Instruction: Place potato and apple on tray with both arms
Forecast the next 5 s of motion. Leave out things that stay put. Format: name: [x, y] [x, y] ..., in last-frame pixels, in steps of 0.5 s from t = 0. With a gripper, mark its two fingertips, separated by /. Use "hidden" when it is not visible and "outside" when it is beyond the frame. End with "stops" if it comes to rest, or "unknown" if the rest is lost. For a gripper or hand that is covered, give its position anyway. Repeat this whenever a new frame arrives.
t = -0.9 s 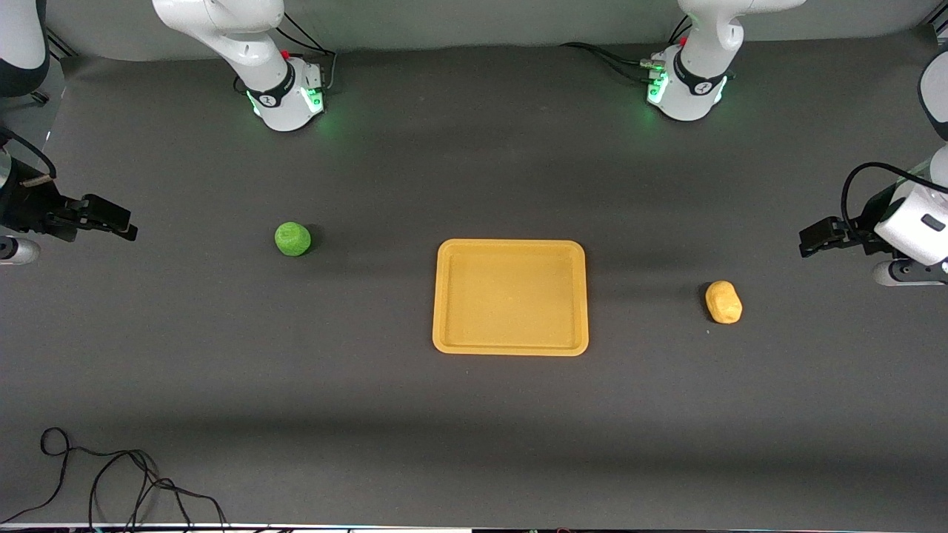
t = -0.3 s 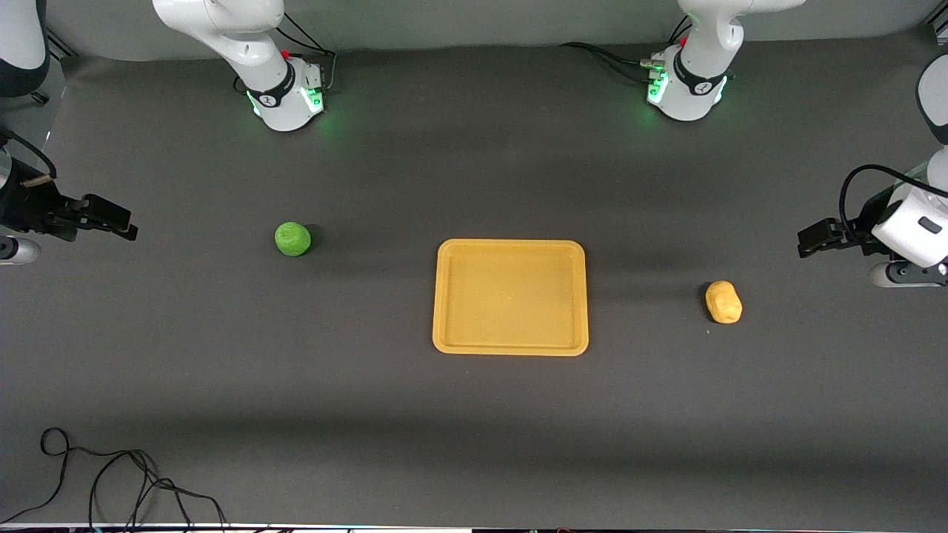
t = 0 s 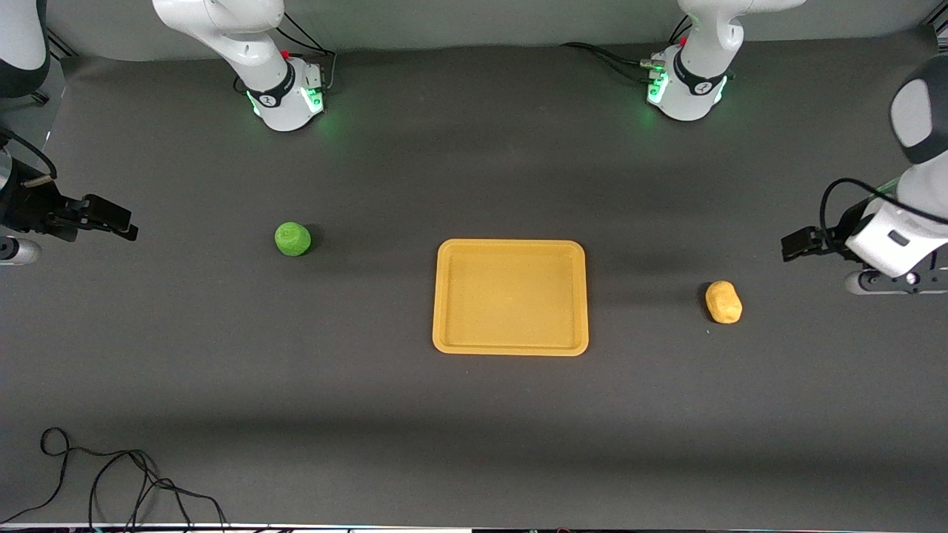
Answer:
yellow potato: [723, 302] [723, 302] [715, 301] [654, 288] [593, 276] [573, 286] [564, 302] stops
green apple: [293, 238] [293, 238] [293, 238] [293, 238] [293, 238] [293, 238] [293, 238] [275, 233] [256, 227] [311, 230] [395, 236]
robot's left gripper: [788, 255]/[844, 254] [739, 289]/[784, 288] [709, 310]/[741, 310] [712, 301]/[739, 300] [578, 288]/[605, 289] [558, 295]/[583, 295] [550, 297]/[579, 297] [547, 300]/[583, 300] [604, 281]/[652, 280] [759, 257]/[817, 254] [784, 233]/[847, 231]
robot's right gripper: [78, 236]/[134, 235] [83, 237]/[139, 235] [139, 221]/[191, 218] [169, 177]/[218, 174] [204, 206]/[248, 203] [249, 238]/[288, 235] [271, 246]/[307, 244] [279, 242]/[304, 240] [255, 238]/[283, 236] [195, 217]/[231, 214] [322, 249]/[359, 250]

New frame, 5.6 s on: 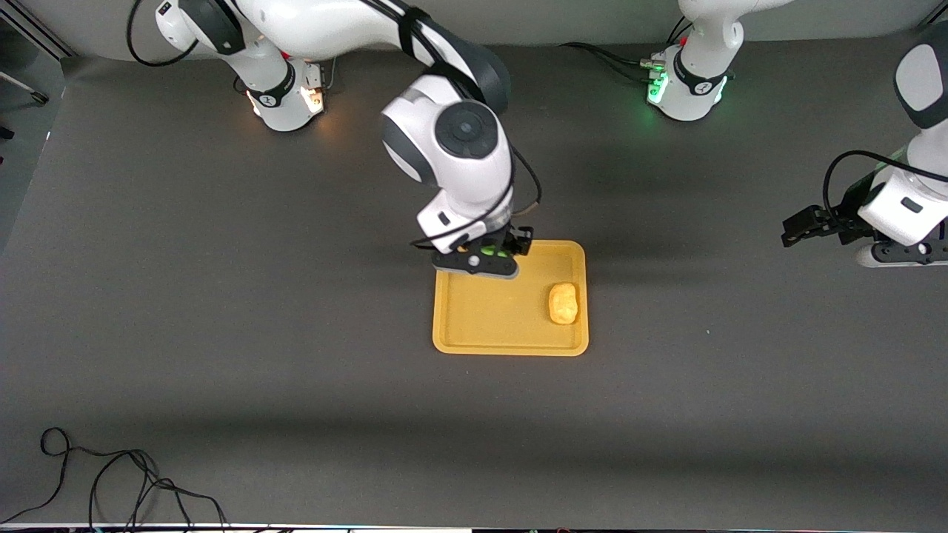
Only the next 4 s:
green apple: [499, 244] [505, 292] stops
robot's left gripper: [786, 241]/[840, 239] [827, 244]/[881, 241] [803, 260]/[857, 257] [788, 248]/[846, 250] [799, 248]/[859, 249] stops
robot's right gripper: [473, 252]/[507, 256] [483, 293]/[513, 297] [492, 299]/[520, 302] [485, 301]/[523, 305] [456, 285]/[502, 294] [322, 241]/[380, 247] [165, 243]/[224, 245] [93, 239]/[149, 240] [82, 242]/[137, 243]

